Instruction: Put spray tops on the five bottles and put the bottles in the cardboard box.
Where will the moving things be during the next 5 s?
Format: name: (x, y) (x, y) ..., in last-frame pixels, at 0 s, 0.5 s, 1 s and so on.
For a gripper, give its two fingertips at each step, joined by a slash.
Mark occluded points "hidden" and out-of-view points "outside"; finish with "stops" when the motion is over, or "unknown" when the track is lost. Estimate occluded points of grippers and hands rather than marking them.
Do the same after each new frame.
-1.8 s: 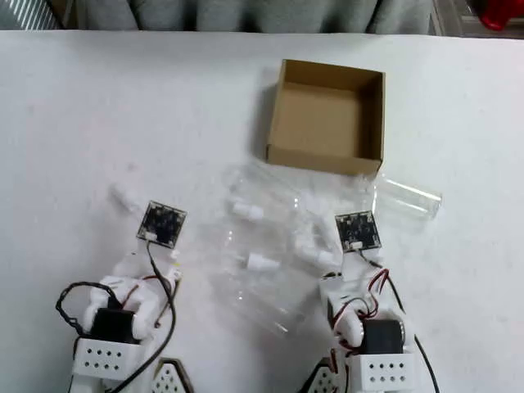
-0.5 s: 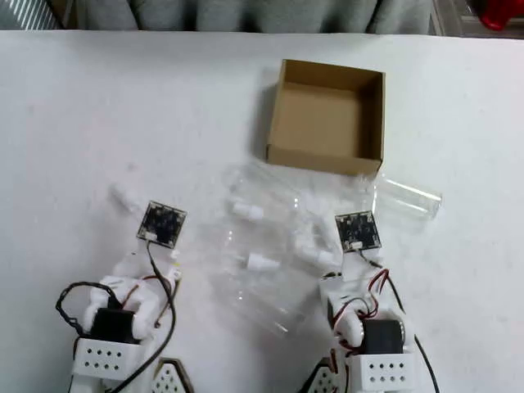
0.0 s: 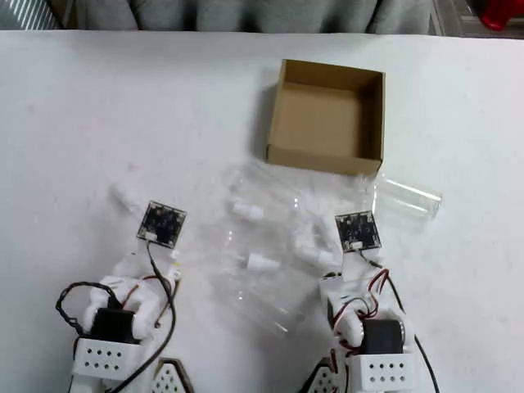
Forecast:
left gripper: (171, 237)/(163, 235) (171, 237)/(163, 235) (172, 228)/(162, 224) (138, 201)/(126, 197) (129, 196)/(115, 192) (115, 205)/(99, 202) (111, 206)/(94, 205) (115, 205)/(98, 204) (123, 201)/(98, 202) (127, 198)/(97, 201) (127, 197)/(97, 201)
right gripper: (347, 238)/(356, 237) (347, 238)/(356, 237) (347, 238)/(356, 237) (357, 238)/(366, 237) (382, 236)/(392, 237) (418, 243)/(428, 246) (421, 225)/(432, 229) (422, 192)/(434, 195) (411, 146)/(425, 147) (386, 113)/(404, 113) (366, 111)/(382, 112)

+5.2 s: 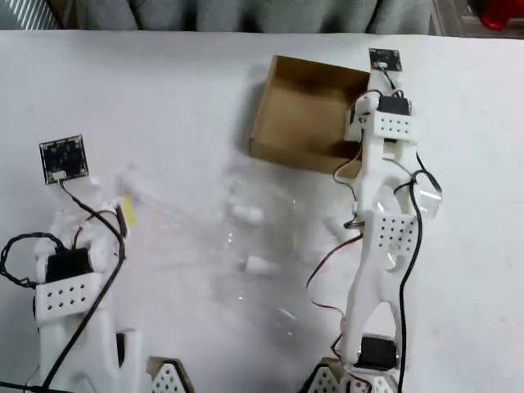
cardboard box: (314, 116) (248, 138) (264, 143) stops
clear plastic bottle: (272, 189) (269, 214) stops
clear plastic bottle: (255, 241) (255, 260) stops
white spray top: (251, 213) (251, 235) stops
white spray top: (257, 264) (255, 283) stops
left gripper: (127, 196)/(97, 201) (127, 196)/(97, 201) (127, 196)/(97, 201) (127, 196)/(97, 201) (127, 196)/(97, 201) (128, 196)/(98, 201) (112, 197)/(82, 202) (96, 198)/(65, 203) (113, 204)/(77, 202) (140, 217)/(102, 208) (196, 262)/(168, 242)
right gripper: (361, 115)/(373, 117) (300, 129)/(312, 125) (313, 131)/(324, 130) (314, 133)/(327, 133) (332, 114)/(348, 112) (367, 150)/(382, 145) (368, 199)/(383, 194) (370, 247)/(383, 244) (368, 252)/(381, 248) stops

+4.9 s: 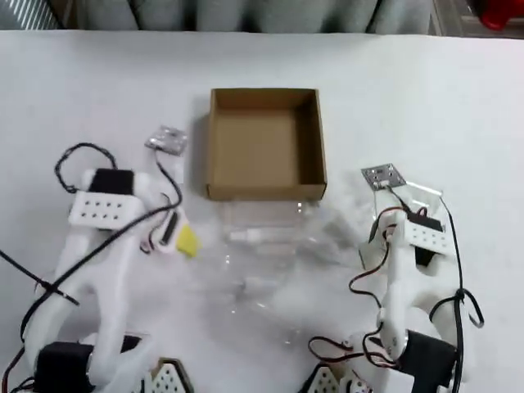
clear plastic bottle: (262, 318) (262, 318) (262, 318) (262, 318) (262, 307) (264, 296) (252, 278) (162, 241) (74, 222) (49, 224) (49, 229)
left gripper: (193, 254)/(161, 236) (209, 296)/(194, 265) (227, 326)/(223, 290) (267, 362)/(262, 309) (261, 338)/(258, 290) (264, 321)/(260, 279) (255, 305)/(246, 265) (176, 259)/(152, 230) (97, 227)/(62, 218) (74, 225)/(36, 226) (77, 225)/(32, 233)

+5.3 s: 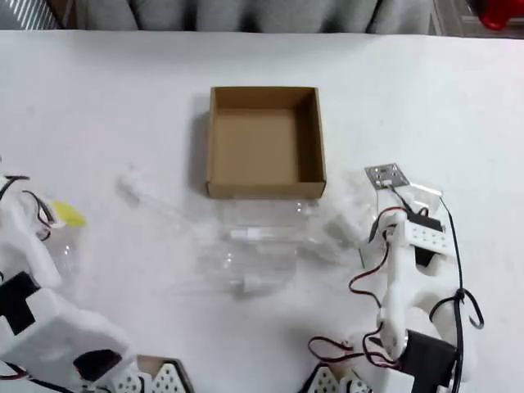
clear plastic bottle: (52, 234) (52, 234) (52, 234) (55, 233) (65, 227) (75, 216) (75, 211) (74, 206) (74, 201) (88, 199) (97, 198)
left gripper: (85, 223)/(31, 237) (89, 224)/(30, 236) (54, 256)/(29, 250) (57, 280)/(38, 264) (81, 274)/(56, 250) (93, 254)/(65, 227) (89, 245)/(69, 213) (85, 237)/(73, 200) (81, 228)/(77, 187) (99, 227)/(96, 186) (110, 227)/(107, 185)

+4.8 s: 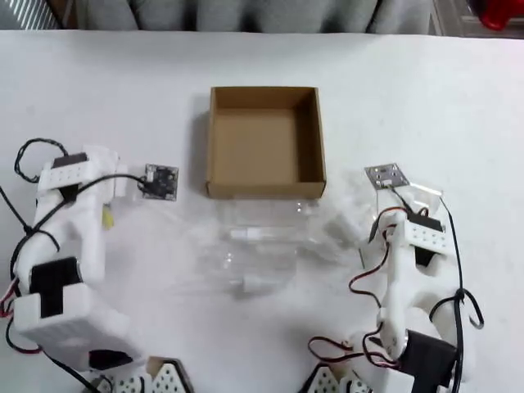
left gripper: (110, 227)/(107, 185) outside outside outside outside (4, 214)/(0, 219) (41, 221)/(22, 220) (104, 245)/(87, 238) (167, 269)/(152, 256) (172, 284)/(157, 273) (172, 284)/(157, 273)

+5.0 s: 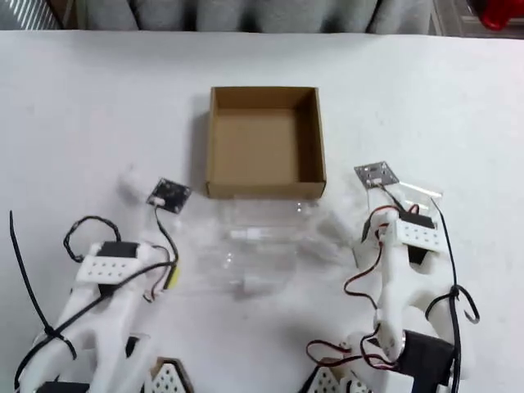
clear plastic bottle: hidden hidden hidden hidden (100, 237) (94, 238) (85, 239) (77, 239) (81, 233) (83, 228) (84, 225)
left gripper: (172, 284)/(157, 273) (172, 284)/(157, 273) (172, 284)/(157, 273) (172, 284)/(157, 273) (172, 284)/(157, 273) (170, 282)/(155, 270) (167, 279)/(151, 266) (155, 270)/(136, 255) (111, 247)/(94, 218) (106, 240)/(89, 206) (111, 239)/(91, 203)

